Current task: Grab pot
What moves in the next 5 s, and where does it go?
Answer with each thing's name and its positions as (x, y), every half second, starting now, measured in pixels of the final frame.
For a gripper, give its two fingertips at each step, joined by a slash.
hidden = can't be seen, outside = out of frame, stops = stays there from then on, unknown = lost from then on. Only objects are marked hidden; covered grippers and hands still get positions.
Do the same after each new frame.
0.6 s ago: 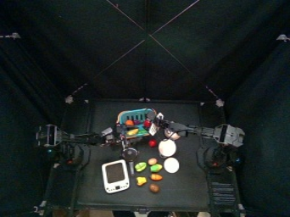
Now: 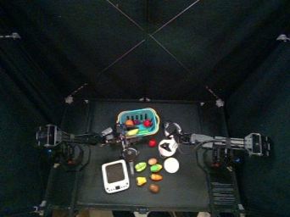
white pot: (167, 148) (167, 148) (167, 148) (167, 148) (167, 148) (166, 147) (164, 146) (163, 144) (161, 144) (160, 145) (159, 145)
robot's left gripper: (138, 129)/(140, 139) (138, 128)/(140, 138) (138, 128)/(140, 138) (138, 128)/(140, 138) (138, 128)/(140, 138) (138, 128)/(140, 138) (143, 133)/(146, 142) (150, 137)/(154, 145) (155, 136)/(159, 143) (155, 137)/(158, 141) (155, 138)/(157, 141)
robot's right gripper: (159, 144)/(164, 137) (172, 152)/(178, 146) (172, 145)/(180, 141) (170, 148)/(177, 144) (170, 146)/(173, 145) (171, 144)/(173, 143) (168, 142)/(171, 140) (166, 140)/(168, 138) (164, 140)/(167, 138) stops

